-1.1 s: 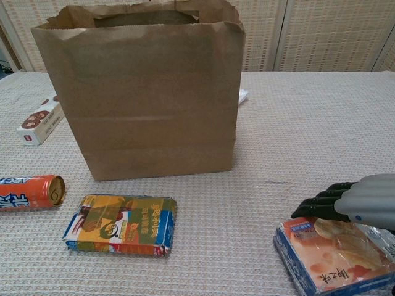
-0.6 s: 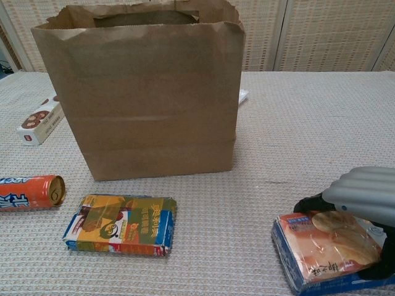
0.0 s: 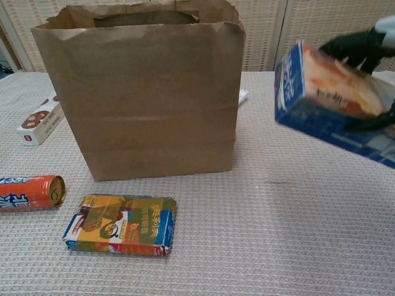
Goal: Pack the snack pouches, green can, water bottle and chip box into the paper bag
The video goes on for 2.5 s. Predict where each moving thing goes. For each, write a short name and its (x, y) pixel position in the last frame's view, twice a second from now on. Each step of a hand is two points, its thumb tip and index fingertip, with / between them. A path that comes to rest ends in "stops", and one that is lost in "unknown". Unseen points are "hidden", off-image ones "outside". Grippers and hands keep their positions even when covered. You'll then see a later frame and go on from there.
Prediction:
blue and orange chip box: (347, 105) hidden hidden (173, 9) hidden hidden
right robot hand: (346, 128)/(318, 51) outside outside outside outside (339, 27)/(346, 0)

